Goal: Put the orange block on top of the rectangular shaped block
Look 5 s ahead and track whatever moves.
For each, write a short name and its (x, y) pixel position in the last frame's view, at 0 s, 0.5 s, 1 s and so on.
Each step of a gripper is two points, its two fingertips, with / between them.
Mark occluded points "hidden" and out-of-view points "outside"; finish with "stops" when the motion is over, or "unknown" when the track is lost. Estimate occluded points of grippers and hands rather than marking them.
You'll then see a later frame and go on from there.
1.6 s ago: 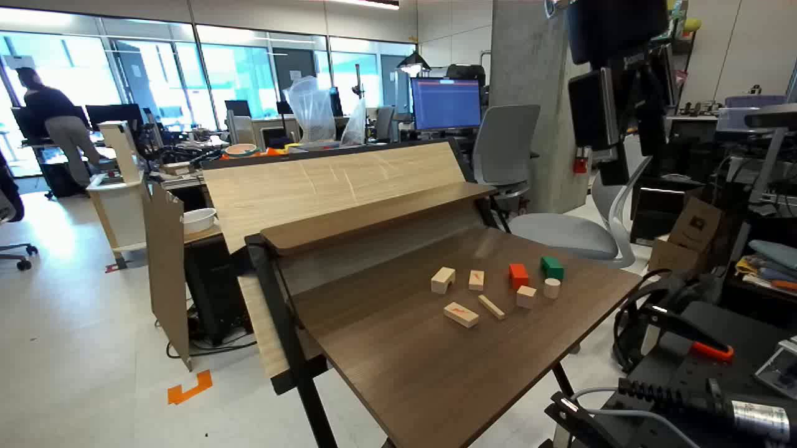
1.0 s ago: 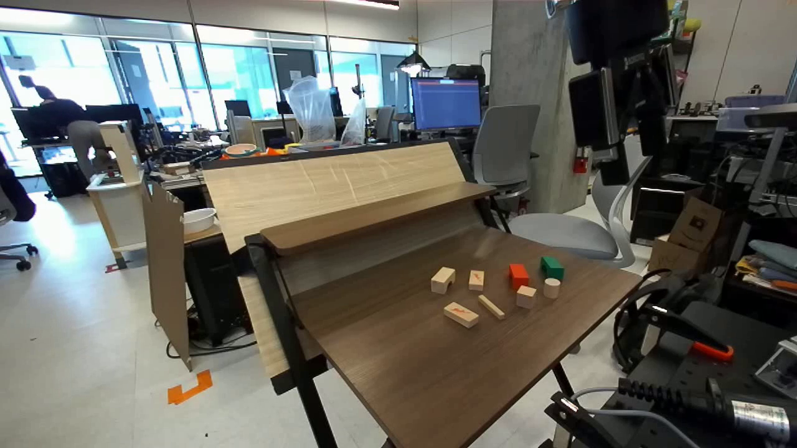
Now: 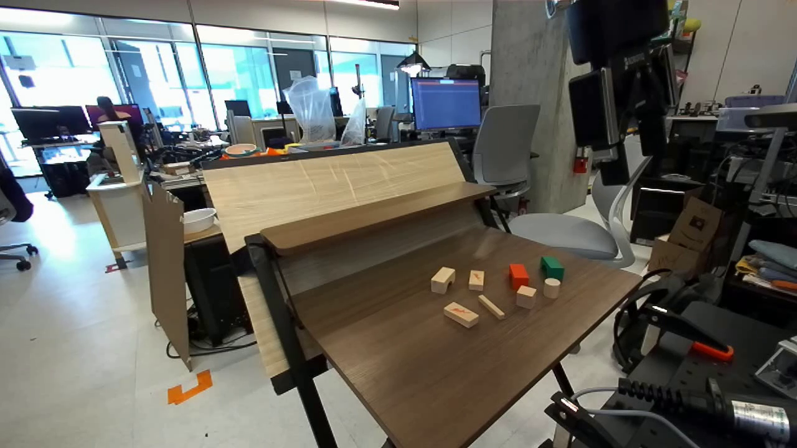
gripper: (653, 153)/(617, 181) (611, 171)/(559, 191) (519, 204)/(473, 218) (471, 194)/(437, 210) (452, 188)/(418, 202) (453, 188)/(418, 202) (465, 192)/(427, 199) (499, 199)/(458, 203) (519, 230)/(478, 231) (533, 250)/(492, 250) (539, 259)/(498, 259)

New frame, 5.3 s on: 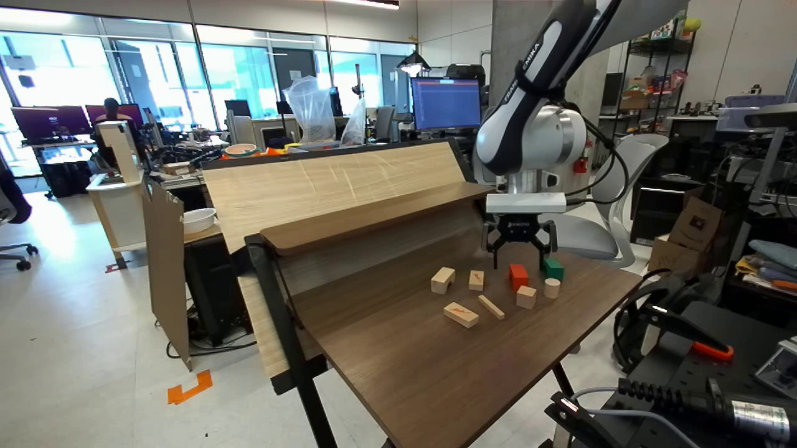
orange block: (519, 276) (519, 276) (516, 274) (497, 265) (465, 255) (445, 250) (438, 253) (436, 258) (437, 262) stops
gripper: (540, 269)/(498, 268) (537, 275)/(502, 275) (526, 277)/(511, 278) (508, 264)/(493, 264) (475, 256)/(460, 254) (454, 251)/(440, 248) (449, 257)/(435, 253) (447, 263)/(433, 259) (448, 266)/(435, 262) stops

